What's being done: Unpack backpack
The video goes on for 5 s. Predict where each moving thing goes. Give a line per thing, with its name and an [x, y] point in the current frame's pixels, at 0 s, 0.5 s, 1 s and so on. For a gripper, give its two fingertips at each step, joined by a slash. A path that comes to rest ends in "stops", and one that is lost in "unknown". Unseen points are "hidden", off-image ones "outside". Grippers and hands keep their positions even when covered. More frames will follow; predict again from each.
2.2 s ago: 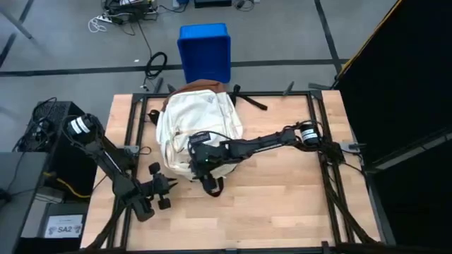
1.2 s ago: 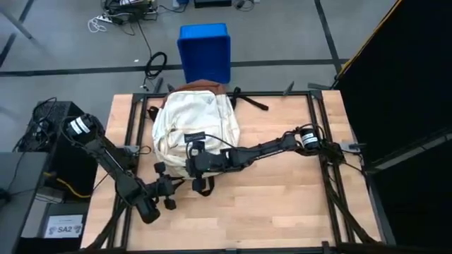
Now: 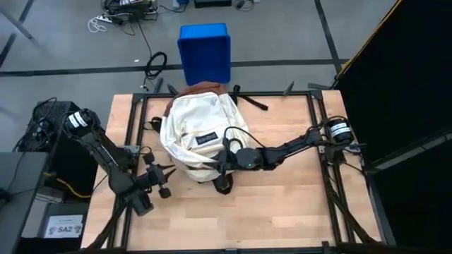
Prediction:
left gripper: [177, 169]/[175, 165] [189, 176]/[189, 171] [199, 172]/[198, 169] [202, 175]/[203, 170] [206, 177]/[207, 171] [206, 184]/[208, 174] [204, 177]/[206, 169] [207, 181]/[207, 176] [207, 178]/[207, 175] [207, 180]/[208, 178] [207, 188]/[208, 185]
right gripper: [202, 163]/[202, 164] [201, 164]/[201, 165] [201, 164]/[201, 165] [202, 160]/[202, 161] [202, 155]/[202, 157] [200, 152]/[200, 155] [200, 152]/[200, 154] [200, 157]/[200, 159] [216, 166]/[217, 174] [229, 173]/[230, 182] [235, 173]/[235, 181]

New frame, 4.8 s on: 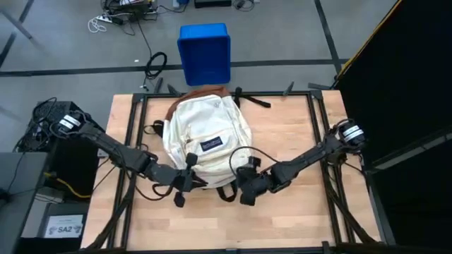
white and brown backpack: [207, 137] [207, 137] [206, 136] [205, 135] [205, 135] [205, 135] [205, 135] [206, 135] [206, 135] [211, 135] [222, 136]
left gripper: [207, 186]/[208, 183] [208, 190]/[208, 188] [210, 190]/[211, 187] [212, 189]/[214, 185] [215, 186]/[217, 182] [219, 182]/[219, 179] [221, 179]/[221, 176] [219, 179]/[219, 177] [217, 179]/[217, 177] [211, 179]/[211, 176] [199, 177]/[199, 175]
right gripper: [234, 175]/[234, 183] [236, 171]/[237, 178] [231, 174]/[231, 179] [226, 177]/[227, 180] [225, 177]/[226, 179] [224, 176]/[224, 179] [223, 176]/[223, 179] [223, 178]/[224, 180] [224, 180]/[224, 182] [229, 181]/[229, 183] [240, 181]/[241, 183]

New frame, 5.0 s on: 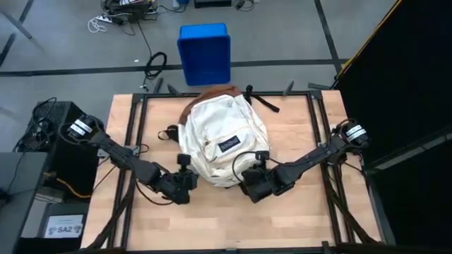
white and brown backpack: [222, 136] [224, 137] [224, 136] [224, 135] [223, 135] [229, 135] [234, 137] stops
left gripper: [199, 177]/[199, 175] [208, 189]/[208, 186] [210, 188]/[210, 177] [210, 184]/[211, 176] [210, 180]/[210, 175] [196, 176]/[196, 174] [192, 173]/[191, 171] [202, 173]/[201, 171] [208, 172]/[208, 170] [198, 172]/[198, 169] [183, 168]/[182, 165]
right gripper: [240, 181]/[241, 183] [239, 181]/[240, 183] [238, 180]/[239, 182] [237, 179]/[238, 181] [237, 179]/[237, 181] [242, 179]/[242, 181] [245, 179]/[246, 181] [228, 184]/[230, 191] [217, 176]/[218, 183] [221, 176]/[222, 180] [221, 178]/[222, 180]

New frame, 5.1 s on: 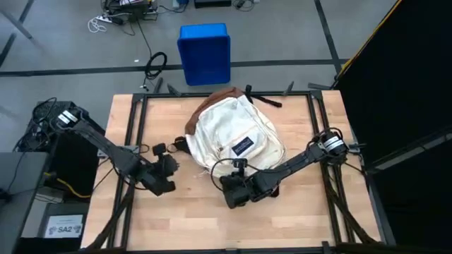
left gripper: [179, 167]/[179, 164] [189, 179]/[190, 170] [186, 164]/[187, 161] [158, 129]/[158, 126] [161, 132]/[161, 129] [141, 114]/[141, 111] [165, 131]/[165, 128] [176, 138]/[176, 135] [174, 135]/[174, 132] stops
right gripper: [221, 178]/[222, 181] [213, 185]/[214, 192] [208, 179]/[209, 183] [251, 148]/[251, 152] [276, 131]/[276, 134] [285, 123]/[285, 126] [289, 127]/[289, 130] [285, 131]/[285, 133] stops

